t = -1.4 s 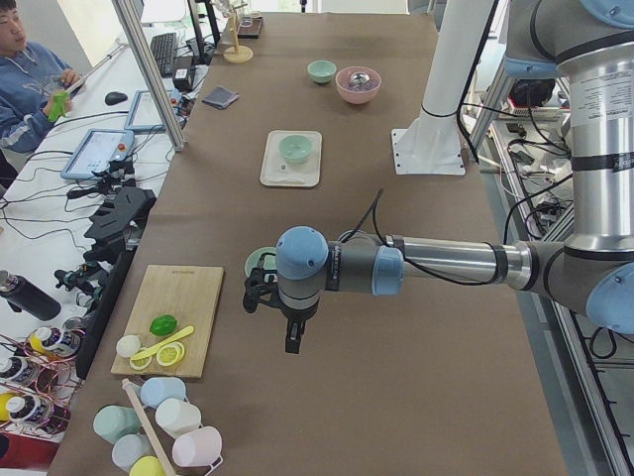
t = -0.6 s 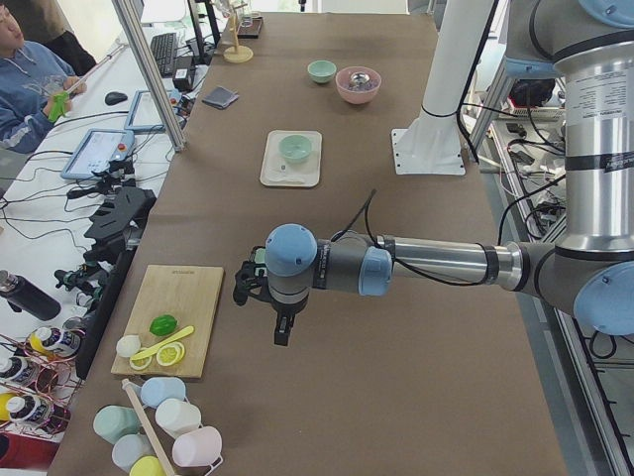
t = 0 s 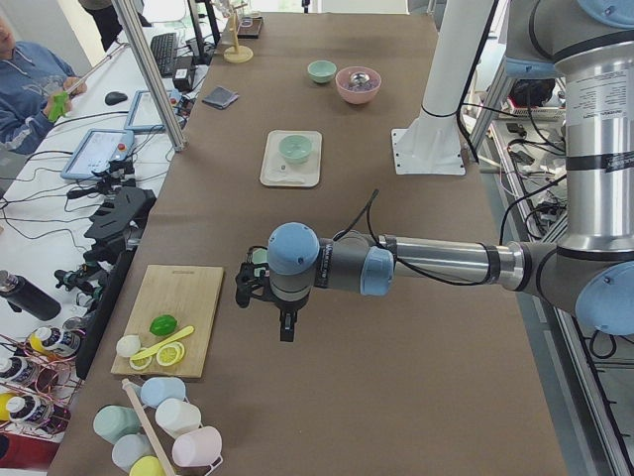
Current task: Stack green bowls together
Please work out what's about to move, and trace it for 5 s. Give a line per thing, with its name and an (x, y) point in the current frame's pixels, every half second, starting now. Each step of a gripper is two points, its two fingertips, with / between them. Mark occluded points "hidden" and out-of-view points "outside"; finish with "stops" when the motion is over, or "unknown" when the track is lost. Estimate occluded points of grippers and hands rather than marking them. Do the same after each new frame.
green bowl: (321, 71) (321, 71) (321, 71) (321, 71) (321, 71) (321, 71) (321, 72) (322, 72) (307, 75) (294, 82) (290, 98)
robot's left gripper: (287, 333)/(291, 297) (288, 326)/(293, 289) (277, 312)/(282, 278) (273, 293)/(277, 263) (268, 289)/(273, 260) (268, 288)/(272, 258) (268, 288)/(272, 259) (268, 290)/(272, 260) (267, 289)/(271, 260) (246, 285)/(252, 256) (245, 287)/(252, 261)
robot's right gripper: (302, 10)/(300, 4) (300, 12)/(298, 7) (299, 29)/(298, 22) (304, 45)/(302, 37) (313, 55)/(309, 48) (316, 60)/(313, 55) (317, 62)/(314, 58) (316, 62)/(316, 61) (309, 64)/(309, 64) (290, 70)/(290, 70) (290, 88)/(290, 88)

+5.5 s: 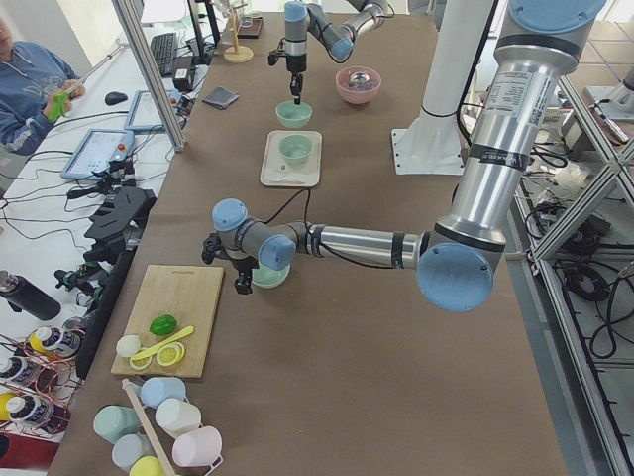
green bowl: (293, 114) (296, 120) (297, 126) (297, 134) (296, 139) (295, 145) stops
green bowl: (267, 268) (267, 268) (267, 266) (265, 263) hidden hidden hidden hidden (289, 135) (292, 138) (295, 141)
robot's left gripper: (249, 292)/(256, 269) (252, 290)/(256, 276) (256, 286)/(258, 279) (257, 281)/(258, 280) (258, 275)/(258, 274) (257, 239)/(257, 238) (263, 189)/(263, 188) (281, 157)/(281, 156) (292, 147)/(292, 146) stops
robot's right gripper: (294, 104)/(294, 103) (297, 112)/(297, 112) (299, 117)/(299, 116) (297, 124)/(297, 123) (295, 127)/(295, 126) (294, 128)/(295, 126) (291, 115)/(296, 109) (282, 82)/(286, 76) (281, 64)/(283, 57) (283, 56)/(284, 50) (284, 55)/(285, 48)

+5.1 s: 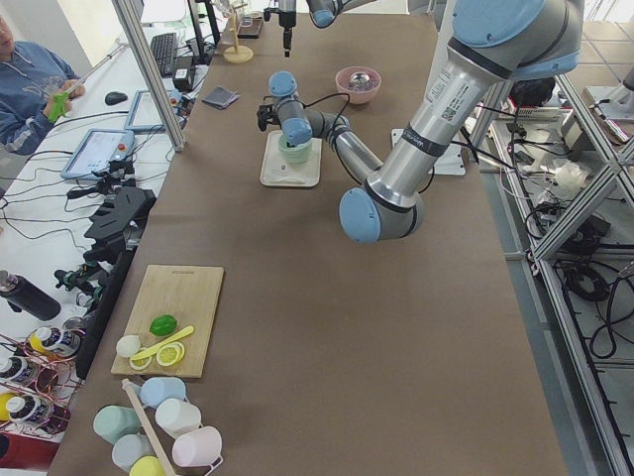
robot's left gripper: (294, 147)/(294, 142) (291, 153)/(292, 133) (279, 178)/(281, 156) (266, 227)/(275, 205) (264, 296)/(277, 268) (284, 353)/(294, 318) (293, 360)/(298, 324) (292, 358)/(297, 322) stops
robot's right gripper: (284, 55)/(285, 48) (283, 54)/(285, 47) (283, 45)/(283, 38) (281, 32)/(280, 24) (282, 18)/(280, 10) (284, 12)/(282, 3) stops

